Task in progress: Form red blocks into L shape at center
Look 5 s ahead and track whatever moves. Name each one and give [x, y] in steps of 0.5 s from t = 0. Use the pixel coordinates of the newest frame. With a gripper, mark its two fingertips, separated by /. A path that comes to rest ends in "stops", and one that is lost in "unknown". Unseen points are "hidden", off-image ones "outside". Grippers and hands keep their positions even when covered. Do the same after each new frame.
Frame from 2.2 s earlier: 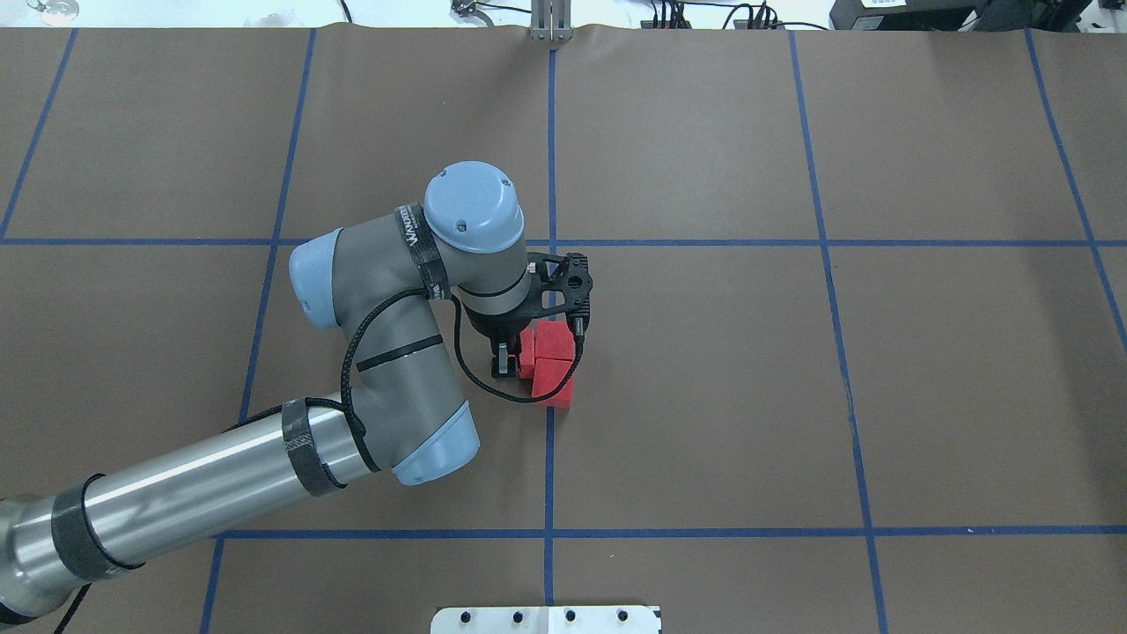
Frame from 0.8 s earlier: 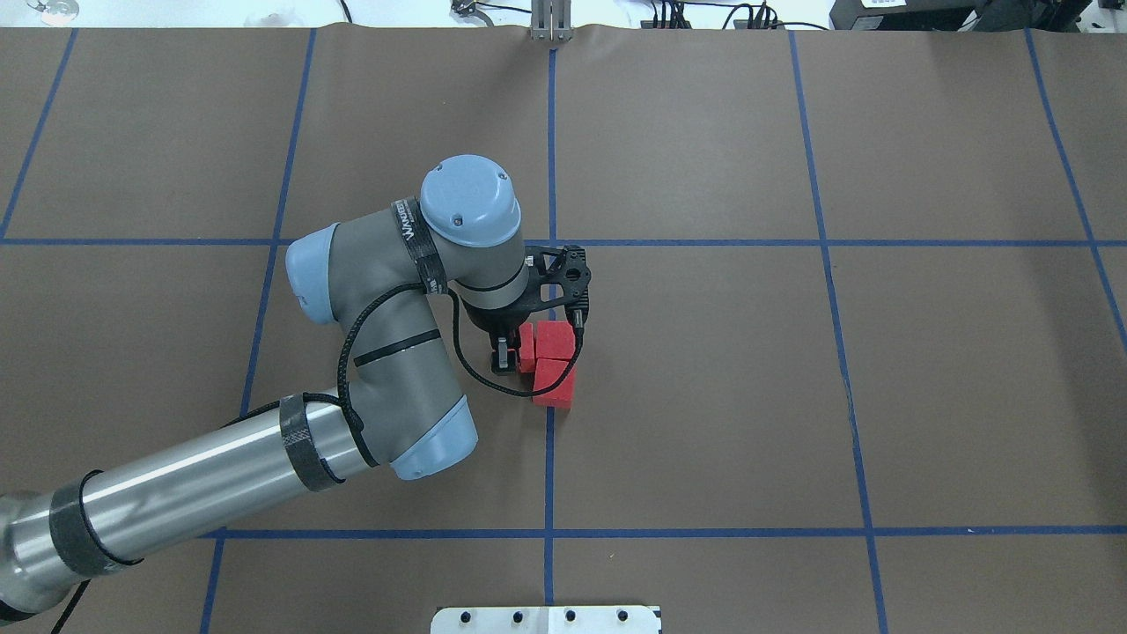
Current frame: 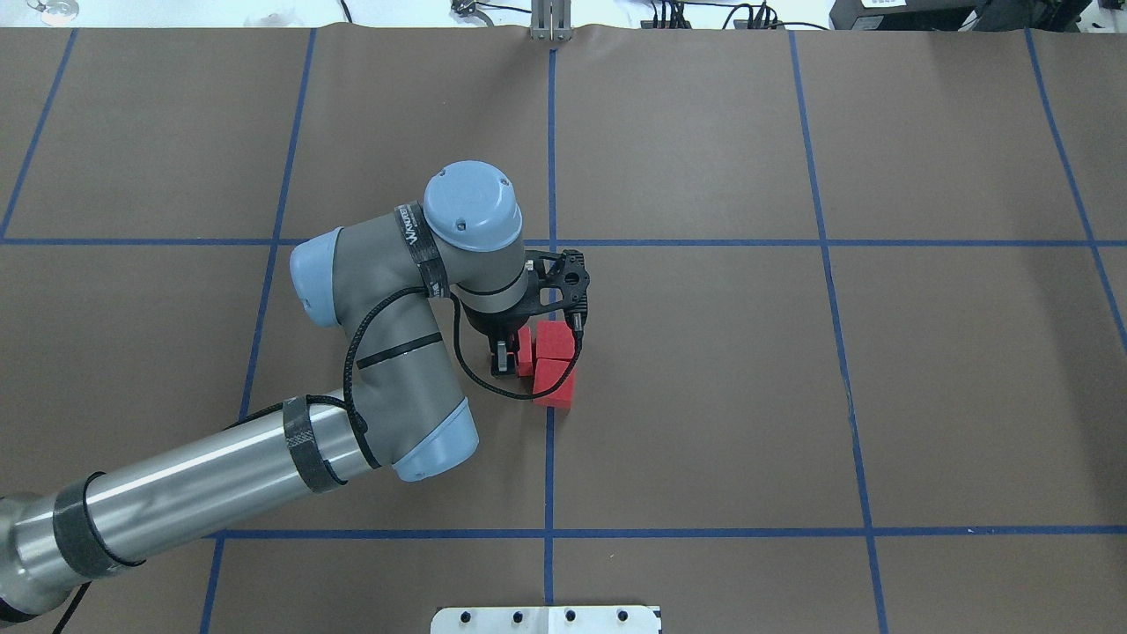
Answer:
robot's left gripper: [513, 335]/[513, 369] [513, 335]/[514, 369] [516, 323]/[516, 357] [516, 323]/[516, 357] [516, 325]/[517, 360] [517, 327]/[518, 362] [518, 327]/[518, 362] [519, 309]/[519, 370] [494, 268]/[497, 330] [261, 182]/[278, 239] outside

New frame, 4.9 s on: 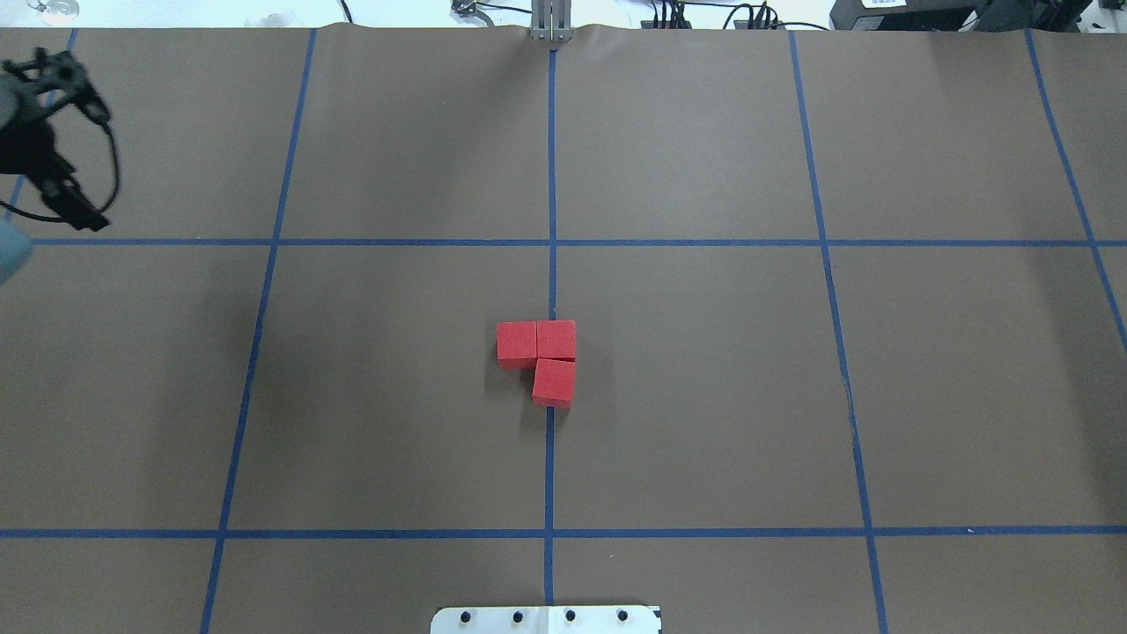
robot's left gripper: outside/[25, 230] outside outside outside outside outside outside stops

